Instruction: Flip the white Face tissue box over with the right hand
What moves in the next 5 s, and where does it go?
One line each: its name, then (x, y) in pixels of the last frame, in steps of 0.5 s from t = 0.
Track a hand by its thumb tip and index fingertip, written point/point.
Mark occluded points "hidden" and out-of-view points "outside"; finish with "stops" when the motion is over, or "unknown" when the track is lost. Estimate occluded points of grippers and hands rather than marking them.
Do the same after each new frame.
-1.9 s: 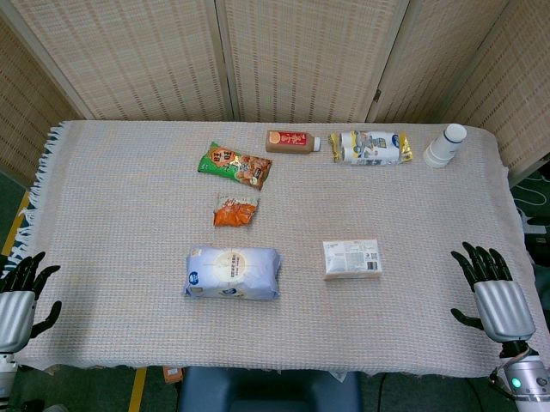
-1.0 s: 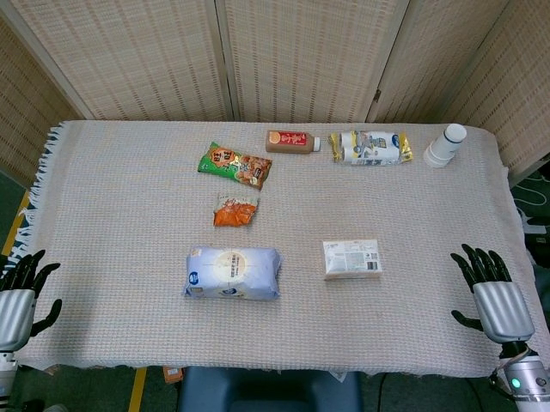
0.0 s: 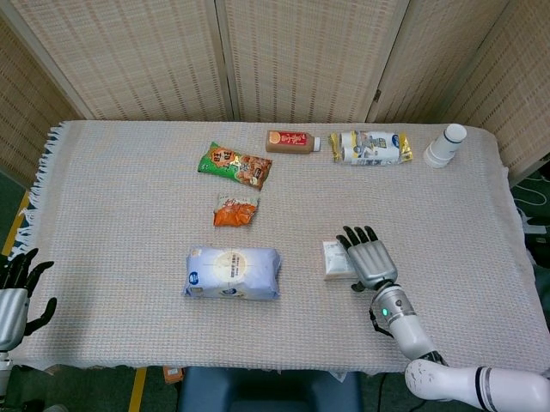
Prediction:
white Face tissue box: (352, 259) (350, 259) (352, 259) (348, 254) (343, 247) (353, 246) (357, 252) (358, 254) (358, 257) (364, 257) (368, 257)
right robot hand: (352, 287)/(337, 237) (346, 284)/(332, 239) (339, 283)/(328, 241) (333, 275)/(327, 236) (331, 265)/(333, 227) (347, 264)/(354, 222) (354, 270)/(363, 228) (356, 272)/(365, 230) (356, 275)/(360, 232) (358, 275)/(359, 229) (365, 274)/(371, 220)

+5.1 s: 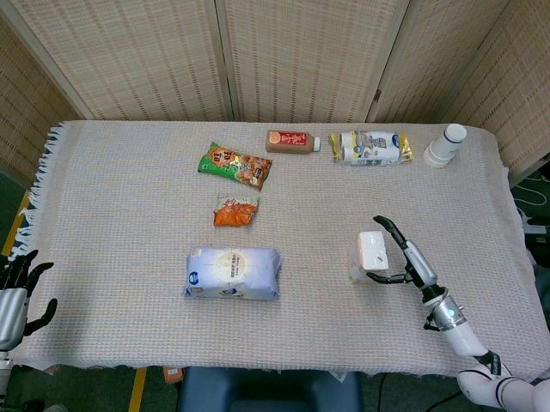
white Face tissue box: (368, 257) (368, 257) (368, 257) (368, 257) (368, 257) (368, 257) (368, 257) (368, 257) (367, 256) (365, 251) (359, 242)
left robot hand: (55, 300)/(53, 264) (53, 299)/(51, 263) (49, 297)/(46, 262) (46, 296)/(42, 261) stops
right robot hand: (367, 274)/(374, 218) (361, 270)/(373, 200) (361, 270)/(354, 205) (367, 277)/(352, 216) (377, 275)/(364, 217) (376, 277)/(363, 221) (373, 275)/(361, 220) (371, 273)/(359, 222) (369, 271)/(360, 226) (367, 266)/(361, 225) (363, 257)/(359, 216)

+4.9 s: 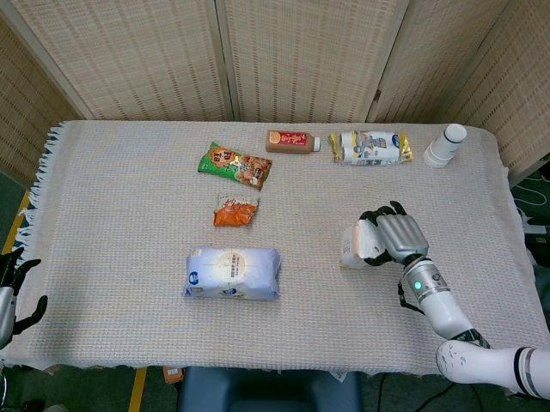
white Face tissue box: (363, 244) (345, 234) (351, 241) (349, 253) (345, 260) (343, 264) (351, 266) (354, 267) stops
right robot hand: (364, 259)/(359, 218) (357, 250)/(357, 209) (370, 257)/(369, 216) (369, 270)/(368, 229) (364, 275)/(362, 236) (363, 280)/(360, 242) (370, 282)/(367, 246) (373, 283)/(369, 247) (373, 284)/(370, 247) (375, 286)/(371, 245) (378, 286)/(374, 242)

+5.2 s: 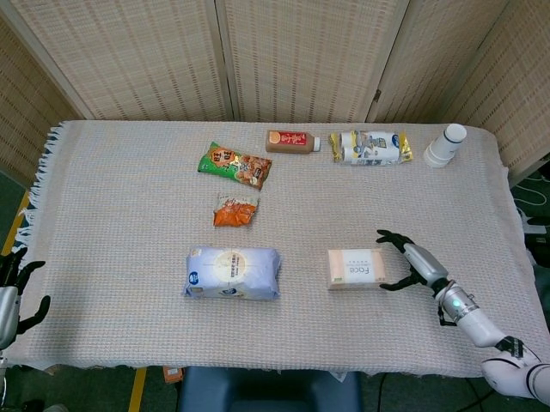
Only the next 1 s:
left robot hand: (48, 297)/(45, 263) (52, 296)/(50, 263) (59, 296)/(58, 263)
right robot hand: (380, 286)/(376, 240) (414, 282)/(411, 222) (468, 301)/(467, 239)

